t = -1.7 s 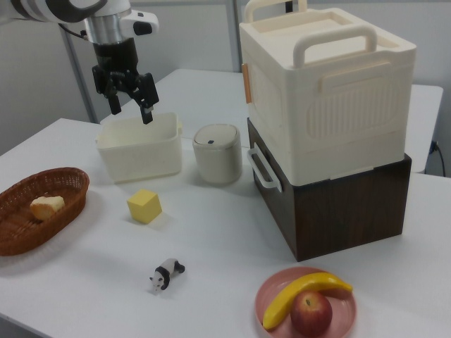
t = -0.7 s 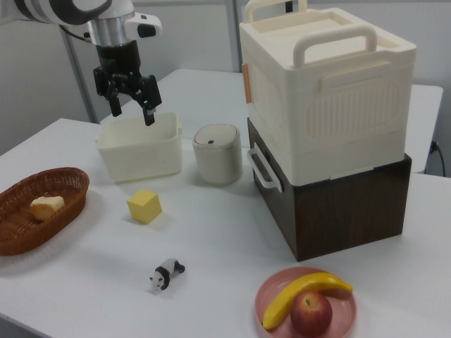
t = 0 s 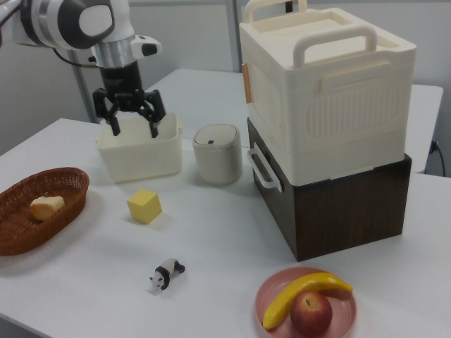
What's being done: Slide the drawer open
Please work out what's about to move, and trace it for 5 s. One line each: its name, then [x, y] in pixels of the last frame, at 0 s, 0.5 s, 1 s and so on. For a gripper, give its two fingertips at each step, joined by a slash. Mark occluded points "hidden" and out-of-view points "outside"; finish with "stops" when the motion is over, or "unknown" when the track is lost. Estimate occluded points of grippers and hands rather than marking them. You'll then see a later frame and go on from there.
black two-finger gripper: [117, 134]/[155, 137] [148, 145]/[187, 138] [178, 155]/[216, 139] [195, 161]/[232, 144] [213, 167]/[247, 149] [220, 173]/[255, 154] [225, 178]/[259, 159] [230, 182]/[264, 163] [230, 184]/[264, 165] stops

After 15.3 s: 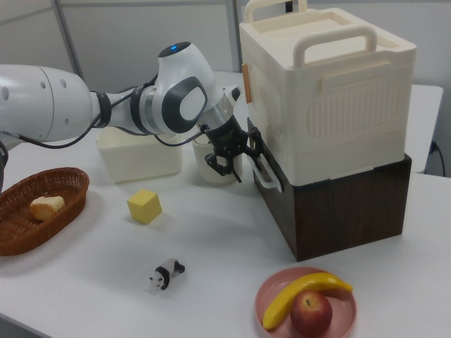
wooden drawer with white handle: [317, 161] [317, 161] [317, 161] [317, 161] [316, 161] [316, 161] [315, 162] [315, 162] [312, 163] [307, 164] [302, 165]
black two-finger gripper: [241, 182]/[261, 171] [243, 181]/[260, 171] [245, 180]/[260, 172] [246, 179]/[260, 172] [248, 179]/[259, 173] [250, 178]/[259, 173] [251, 178]/[259, 174] [252, 178]/[259, 174] [250, 178]/[256, 175] [245, 179]/[251, 176] [240, 180]/[246, 177]

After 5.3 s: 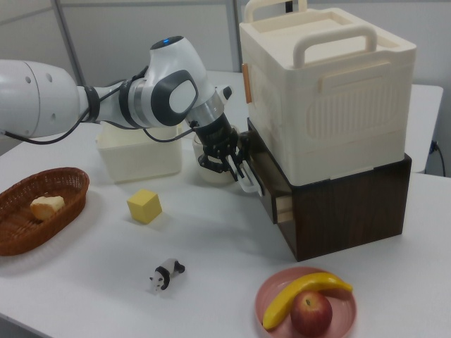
wooden drawer with white handle: [300, 166] [294, 168] [288, 169] [280, 171] [272, 174] stops
black two-finger gripper: [237, 180]/[243, 177] [231, 183]/[237, 180] [224, 185]/[231, 182] [215, 190]/[222, 186] [206, 195]/[212, 191] [190, 188]/[201, 185] [171, 179]/[189, 176] [153, 169]/[177, 166] [135, 149]/[163, 151] [124, 132]/[154, 138] [128, 132]/[158, 138]

